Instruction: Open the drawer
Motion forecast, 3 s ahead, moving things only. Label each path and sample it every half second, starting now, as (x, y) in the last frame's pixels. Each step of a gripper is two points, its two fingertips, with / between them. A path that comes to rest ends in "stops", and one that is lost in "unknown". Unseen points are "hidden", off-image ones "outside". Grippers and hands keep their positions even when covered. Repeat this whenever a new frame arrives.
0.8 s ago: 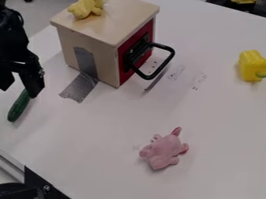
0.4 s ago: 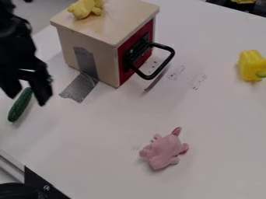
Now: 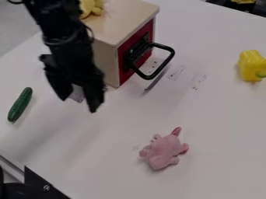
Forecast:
red-fronted wooden drawer with black handle: (117, 44) (117, 44) (117, 44) (119, 44) (126, 47) (143, 55) (154, 59)
black robot gripper: (63, 100)/(93, 112) (100, 87)/(129, 100) (138, 75)/(165, 88) (158, 75)/(178, 85) (169, 82)/(179, 88) (188, 90)/(198, 95) (200, 94)/(209, 98)

